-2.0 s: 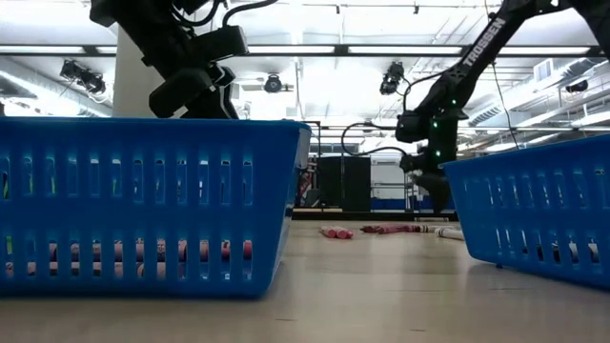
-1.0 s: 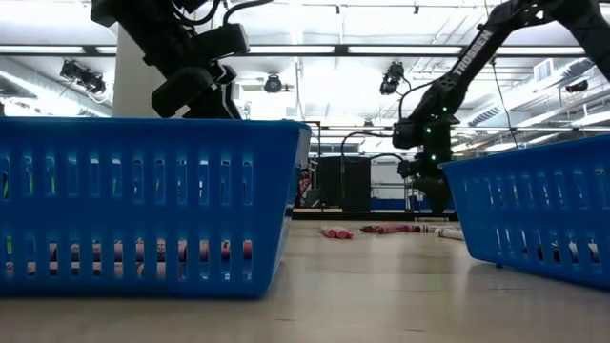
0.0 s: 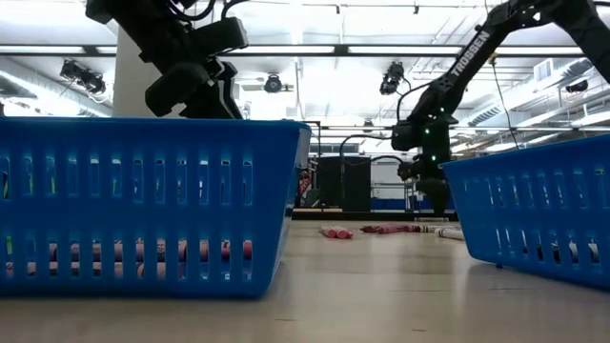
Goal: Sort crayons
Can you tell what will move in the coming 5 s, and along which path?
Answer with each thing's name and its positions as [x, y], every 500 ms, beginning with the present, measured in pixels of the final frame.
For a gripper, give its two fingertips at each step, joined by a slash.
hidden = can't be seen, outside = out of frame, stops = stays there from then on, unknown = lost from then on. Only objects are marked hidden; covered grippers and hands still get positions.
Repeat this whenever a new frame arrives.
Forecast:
robot's left gripper: [247, 132]/[243, 137] [246, 133]/[242, 138] [244, 133]/[241, 138] [239, 135]/[235, 140] [239, 135]/[234, 140] [239, 135]/[234, 140] [237, 136]/[233, 141] [237, 136]/[233, 141] [246, 130]/[245, 132] [245, 141]/[240, 140] [264, 119]/[263, 114]
robot's right gripper: [439, 216]/[440, 214] [441, 221]/[442, 219] [443, 198]/[444, 197] [478, 220]/[475, 217] [495, 230]/[490, 224] [480, 216]/[478, 213] [478, 226]/[478, 223] [481, 233]/[481, 232] [454, 208]/[455, 208] [466, 147]/[464, 148] [556, 121]/[550, 125]

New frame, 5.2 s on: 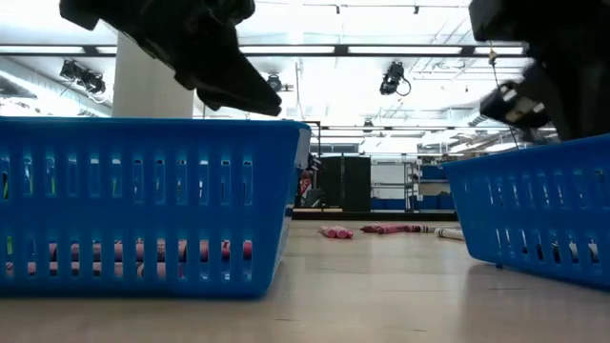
robot's left gripper: [280, 110]/[280, 102] [295, 147]/[297, 141] [297, 164]/[297, 159] [303, 157]/[301, 156] [300, 161]/[298, 161] [297, 164]/[295, 164] [267, 123]/[261, 118] [239, 118]/[231, 111] [231, 106]/[224, 99] stops
robot's right gripper: [592, 159]/[584, 162] outside/[582, 163] [482, 165]/[472, 165] [457, 216]/[451, 213] [449, 231]/[444, 228] [461, 238]/[459, 237] [458, 226]/[457, 225] [464, 157]/[462, 158] [585, 140]/[575, 148] [561, 167]/[549, 171] [558, 226]/[547, 224]

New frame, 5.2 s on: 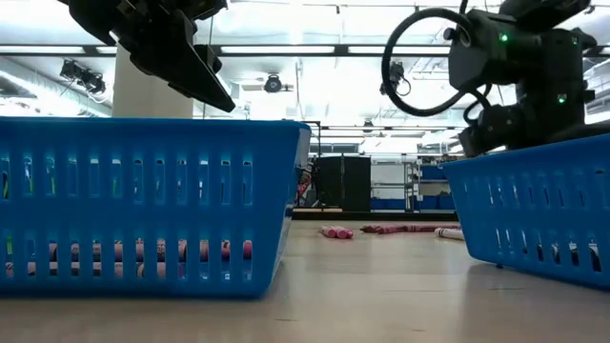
gray crayon: hidden hidden hidden [468, 144] [505, 111] hidden hidden hidden hidden hidden hidden
robot's left gripper: [231, 106]/[224, 99] [232, 106]/[223, 100] [232, 105]/[224, 99] [234, 104]/[226, 96] [248, 93]/[242, 83] [241, 92]/[233, 82] stops
robot's right gripper: [562, 239]/[550, 237] [557, 244]/[552, 242] [529, 206]/[527, 206] [474, 146]/[472, 146] [459, 119]/[457, 121] [579, 89]/[570, 96] [595, 130]/[576, 142] outside outside outside outside

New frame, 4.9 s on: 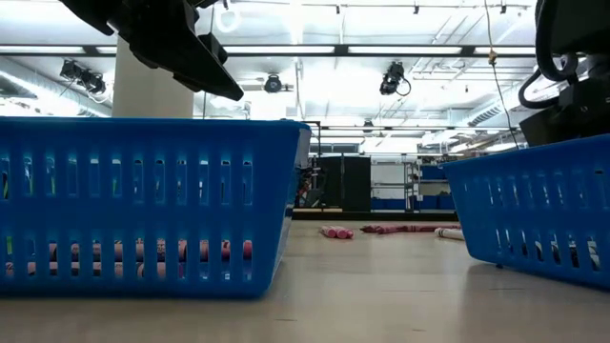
dark red crayon: [429, 229] [429, 229] [429, 229] [429, 229] [429, 229] [429, 229] [433, 229] [438, 225] [436, 204] [415, 164] [384, 122]
red crayon: [374, 229] [374, 229] [374, 229] [374, 229] [374, 229] [374, 229] [371, 229] [365, 228] [359, 227] stops
robot's left gripper: [240, 94]/[230, 87] [240, 94]/[231, 86] [240, 94]/[231, 86] [240, 94]/[231, 86] [240, 94]/[231, 86] [223, 116]/[213, 110] [227, 113]/[218, 107] stops
robot's right gripper: outside [604, 194]/[600, 193] [592, 87]/[583, 93] [608, 145]/[590, 154] [473, 197]/[467, 195] [452, 225]/[445, 221] [462, 238]/[459, 237] [465, 235]/[464, 235] [462, 209]/[461, 209] [436, 161]/[435, 162] [428, 141]/[427, 142]

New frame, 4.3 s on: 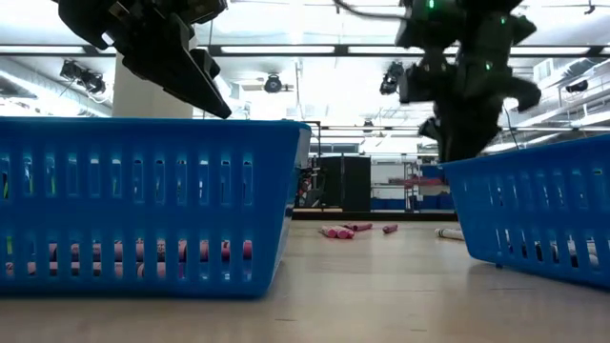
dark red crayon: [427, 181] [396, 139] [365, 96] [331, 53] [324, 35] [325, 40] [327, 49] hidden hidden hidden hidden
robot's left gripper: [227, 113]/[219, 106] [227, 113]/[219, 106] [256, 94]/[251, 86] [307, 78]/[311, 66] [320, 33]/[325, 18] [322, 25]/[324, 21] [322, 26]/[323, 24] [270, 59]/[270, 57] [179, 126]/[179, 125] [75, 150]/[75, 149] [95, 97]/[95, 94]
robot's right gripper: [447, 182]/[445, 183] [429, 142]/[427, 143] [393, 112]/[392, 114] [347, 66]/[346, 67] [338, 50]/[338, 51] [344, 64]/[343, 65] [344, 62]/[343, 65] [352, 76]/[350, 79] [358, 91]/[356, 93] stops

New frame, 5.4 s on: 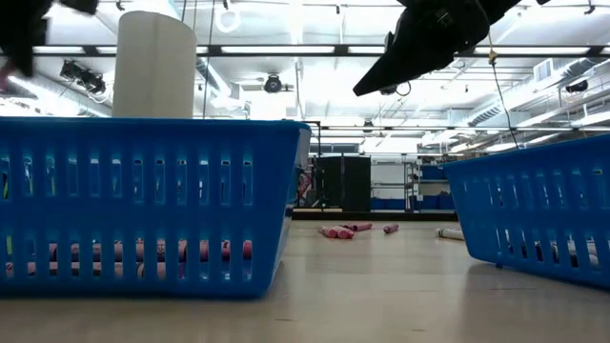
reddish-brown crayon: [391, 229] [391, 229] [391, 229] [391, 229] [391, 229] [391, 229] [391, 229] [391, 229] [398, 229] [422, 230] [426, 230]
robot's left gripper: [27, 77]/[27, 76] outside outside outside [76, 167]/[78, 163] [150, 158]/[154, 153] [223, 160]/[227, 154] [236, 142]/[241, 140] [236, 142]/[239, 141] [233, 144]/[237, 143] [231, 146]/[235, 145]
robot's right gripper: [359, 90]/[357, 93] [357, 88]/[355, 90] [356, 87]/[354, 89] [356, 86]/[354, 88] [356, 86]/[354, 88] [358, 90]/[356, 92] [378, 145]/[377, 144] [375, 166]/[382, 166] [379, 217]/[390, 215] [385, 231]/[395, 228] [382, 181]/[382, 180]

